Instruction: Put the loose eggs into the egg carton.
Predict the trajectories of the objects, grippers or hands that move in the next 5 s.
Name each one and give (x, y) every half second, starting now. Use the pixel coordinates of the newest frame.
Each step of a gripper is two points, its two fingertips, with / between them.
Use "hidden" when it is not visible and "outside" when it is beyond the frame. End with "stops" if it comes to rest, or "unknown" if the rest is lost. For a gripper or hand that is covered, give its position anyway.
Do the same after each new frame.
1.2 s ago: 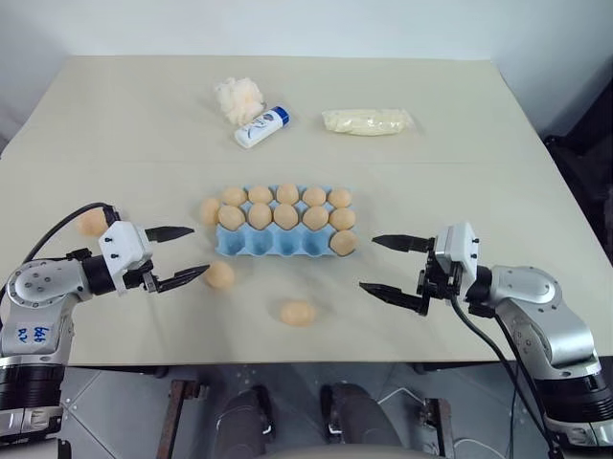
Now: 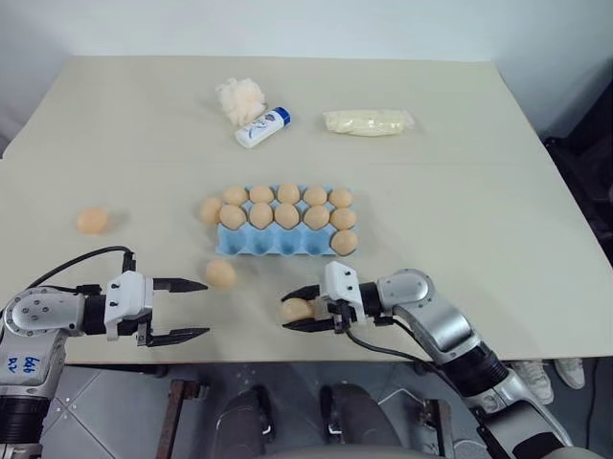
brown egg: (297, 310) (307, 274) (315, 241) (315, 240) (316, 240) (321, 240) (320, 240) (317, 240) (324, 240) stops
brown egg: (220, 273) (223, 271) (224, 269) (224, 270) (227, 275) (250, 260) (295, 233) (289, 238) (297, 237) stops
brown egg: (212, 211) (212, 211) (212, 211) (213, 209) (214, 209) (220, 208) (219, 209) (215, 209) (223, 207) (220, 207) (212, 204)
brown egg: (93, 221) (92, 221) (92, 221) (94, 221) (98, 219) (105, 215) (102, 217) (98, 219) (107, 213) stops
left gripper: (208, 288)/(210, 329) (208, 282)/(214, 321) (202, 274)/(213, 310) (180, 261)/(206, 294) (228, 254)/(255, 278) (256, 243)/(272, 265) (287, 217)/(303, 242) (208, 227)/(236, 259) (161, 219)/(197, 240) (189, 181)/(225, 192) (194, 183)/(230, 193)
right gripper: (281, 299)/(283, 325) (293, 255)/(289, 289) (317, 220)/(308, 264) (371, 247)/(363, 293) (368, 244)/(360, 291) (366, 246)/(356, 293) (364, 242)/(349, 289) (362, 243)/(346, 290) (360, 239)/(345, 286) (360, 237)/(343, 283) (360, 234)/(342, 279)

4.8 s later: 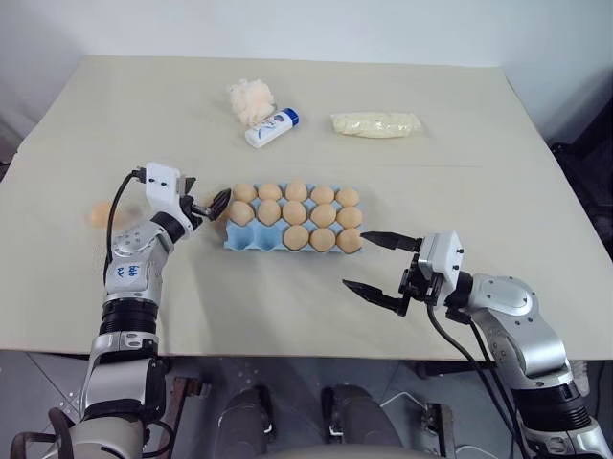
brown egg: (218, 207) (202, 201) (237, 215) (263, 226) (263, 237) (266, 237) (269, 236) (267, 236) stops
brown egg: (106, 214) (106, 214) (106, 214) (106, 214) (101, 217) (106, 214) (111, 211) (132, 213) (172, 214) (213, 214) (234, 230)
left gripper: (195, 178)/(231, 188) (193, 190)/(228, 200) (238, 203)/(259, 218) (271, 212)/(282, 231) (223, 208)/(243, 242) (123, 228)/(163, 249) (68, 232)/(113, 230) (100, 213)/(139, 212) (159, 206)/(186, 213) (217, 198)/(233, 213) (232, 209)/(248, 233)
right gripper: (360, 234)/(342, 280) (360, 232)/(342, 278) (361, 233)/(342, 278) (361, 232)/(341, 277) (359, 236)/(340, 281) (350, 239)/(335, 288) (345, 232)/(331, 281) (345, 230)/(331, 279) (348, 229)/(332, 278) (350, 229)/(332, 277) (353, 229)/(334, 275)

